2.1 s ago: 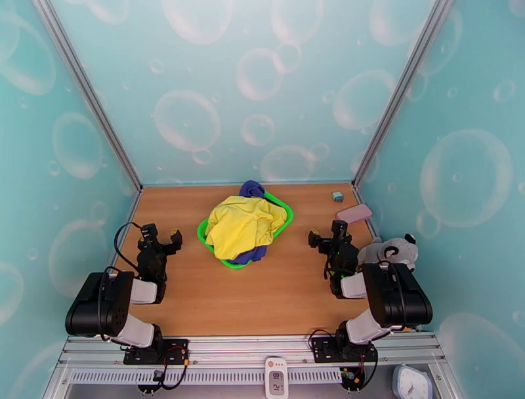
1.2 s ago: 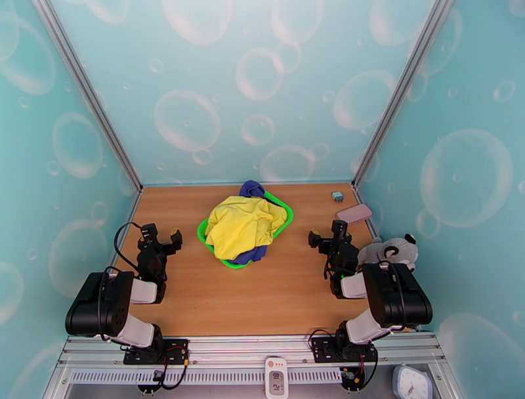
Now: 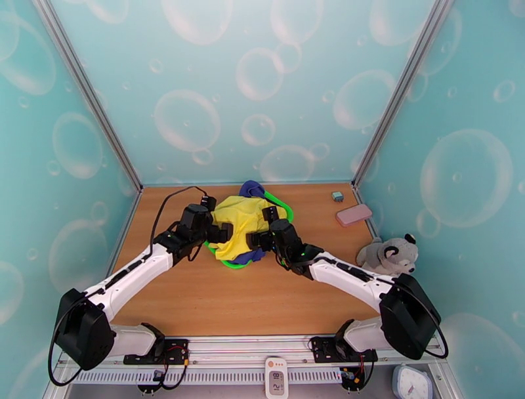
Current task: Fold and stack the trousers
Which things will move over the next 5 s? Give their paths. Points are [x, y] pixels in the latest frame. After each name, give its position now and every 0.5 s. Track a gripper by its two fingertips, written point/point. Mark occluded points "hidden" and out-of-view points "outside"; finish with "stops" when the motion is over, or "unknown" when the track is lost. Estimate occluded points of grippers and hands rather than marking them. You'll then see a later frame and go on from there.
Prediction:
yellow trousers: [243, 225] [243, 225] [244, 225] [240, 213] [194, 194] [144, 173] [99, 175] [108, 204] [143, 244] [151, 255] [153, 255]
green plastic basket: [245, 229] [245, 229] [245, 229] [245, 229] [245, 229] [245, 229] [245, 229] [246, 226] [247, 221] [270, 206] [286, 199]
blue garment: [244, 228] [244, 228] [244, 228] [244, 228] [244, 228] [244, 228] [244, 227] [245, 223] [247, 215] [271, 196] [286, 191]
left gripper: [205, 223]/[229, 232] [212, 218]/[236, 226] [231, 225]/[235, 227] [216, 193]/[221, 195] [145, 154]/[151, 154] [70, 112]/[75, 110] [32, 95]/[39, 92] [63, 127]/[69, 124] [106, 184]/[111, 181] [117, 199]/[122, 197] [120, 200]/[125, 197]
right gripper: [249, 240]/[273, 230] [257, 236]/[284, 227] [262, 239]/[290, 230] [264, 239]/[292, 231] [256, 241]/[283, 231] [248, 244]/[273, 231] [237, 242]/[260, 229] [226, 246]/[241, 233] [217, 254]/[225, 241] [229, 224]/[236, 214] [241, 208]/[249, 199]

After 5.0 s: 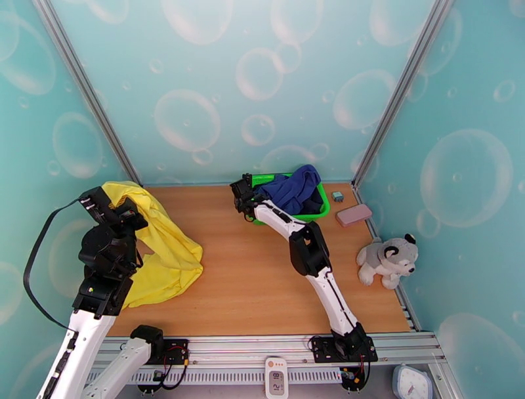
yellow trousers: [153, 255] [161, 250] [171, 250] [215, 267] [231, 277] [230, 276] [228, 275] [232, 271] [237, 266] [229, 272] [221, 278]
left gripper: [121, 199]/[126, 197] [143, 197]/[147, 196] [176, 189]/[181, 189] [222, 220]/[240, 221] [178, 230]/[207, 230] [179, 253]/[193, 253] [178, 250]/[184, 250] [163, 242]/[168, 242] [145, 233]/[149, 232] [138, 229]/[142, 227] [140, 229]/[144, 228]
right gripper: [242, 208]/[250, 199] [246, 203]/[256, 195] [244, 196]/[262, 191] [282, 195]/[311, 192] [264, 236]/[286, 231] [262, 254]/[275, 248] [277, 244]/[282, 242] [293, 243]/[297, 242] [310, 245]/[314, 243] [309, 245]/[338, 243] [284, 250]/[306, 246]

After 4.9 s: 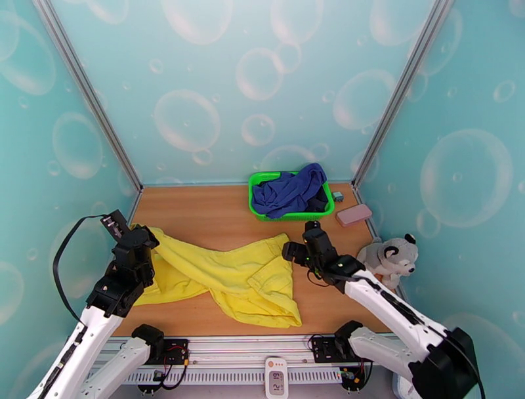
yellow trousers: [221, 278] [221, 278] [221, 278] [228, 264] [242, 248] [227, 240] [227, 256] [236, 265] [227, 241] [227, 253] [236, 278]
left gripper: [139, 229]/[144, 227] [143, 230]/[147, 228] [143, 230]/[147, 228] [138, 224]/[142, 222] [121, 226]/[126, 224] [120, 226]/[124, 224] [129, 248]/[133, 247] [131, 259]/[135, 258] [117, 227]/[122, 225] [116, 243]/[127, 245] [125, 264]/[148, 269]
right gripper: [285, 250]/[308, 247] [281, 247]/[299, 244] [283, 245]/[287, 245] [299, 223]/[303, 222] [331, 200]/[336, 198] [320, 198]/[324, 195] [327, 232]/[332, 230] [330, 242]/[334, 239] [305, 190]/[309, 187] [321, 219]/[329, 214] [328, 247]/[346, 238]

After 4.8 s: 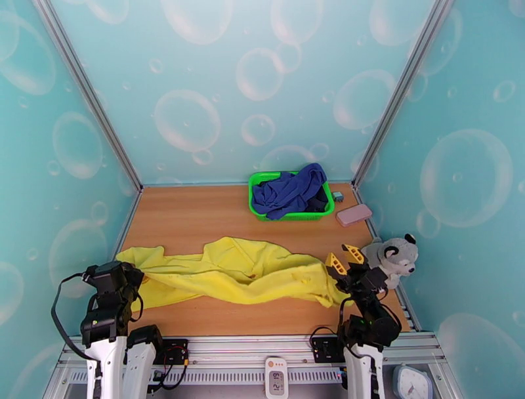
yellow trousers: [231, 275] [242, 282] [242, 282] [241, 282] [240, 282] [235, 271] [235, 268] [236, 263] [238, 255] [243, 252] [244, 252]
left gripper: [123, 270]/[144, 277] [128, 255]/[153, 259] [191, 234]/[218, 237] [180, 231]/[206, 234] [169, 227]/[194, 230] [172, 228]/[199, 229] [194, 248]/[209, 249] [192, 234]/[196, 234] [172, 199]/[185, 199] [163, 189]/[188, 189] [156, 202]/[183, 198]
right gripper: [330, 254]/[345, 245] [326, 238]/[349, 228] [301, 254]/[325, 250] [303, 252]/[317, 250] [304, 250]/[309, 250] [296, 235]/[308, 233] [293, 257]/[313, 253] [300, 268]/[311, 265] [308, 262]/[313, 262] [311, 261]/[316, 260] [309, 259]/[315, 257]

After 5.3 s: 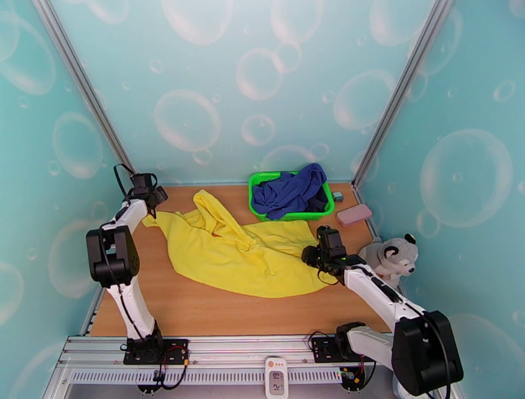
yellow trousers: [244, 252] [244, 252] [241, 253] [236, 257] [234, 262] stops
left gripper: [143, 206]/[165, 199] [159, 222]/[173, 216] [158, 229]/[163, 227] [136, 241]/[140, 240] [132, 259]/[136, 257] [145, 264]/[149, 262] [141, 266]/[149, 262] [131, 277]/[151, 264] [132, 291]/[147, 274] [132, 293]/[140, 278] [127, 279]/[131, 273]
right gripper: [304, 256]/[312, 255] [302, 260]/[309, 258] [302, 261]/[308, 259] [307, 264]/[313, 262] [308, 262]/[313, 261] [298, 258]/[305, 257] [306, 261]/[311, 260] [315, 260]/[320, 259] stops

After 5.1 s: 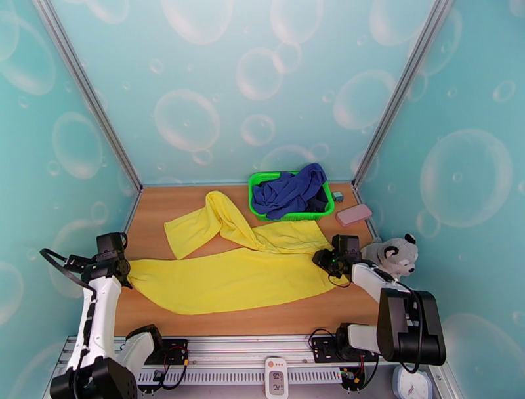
yellow trousers: [235, 262] [229, 264] [224, 266] [223, 267] [223, 267] [218, 268] stops
left gripper: [126, 277]/[129, 272] [112, 277]/[119, 265] [119, 269]/[137, 256] [150, 262]/[170, 250] [170, 256]/[180, 249] [151, 249]/[155, 246] [130, 238]/[143, 230] [130, 229]/[148, 219] [136, 223]/[152, 215] [143, 218]/[157, 211] [146, 217]/[151, 213]
right gripper: [315, 260]/[320, 259] [312, 258]/[318, 257] [300, 255]/[307, 254] [282, 262]/[289, 261] [276, 269]/[283, 267] [282, 273]/[287, 271] [287, 268]/[293, 267] [285, 264]/[292, 262] [279, 262]/[286, 261] [273, 261]/[281, 259] [274, 262]/[281, 260]

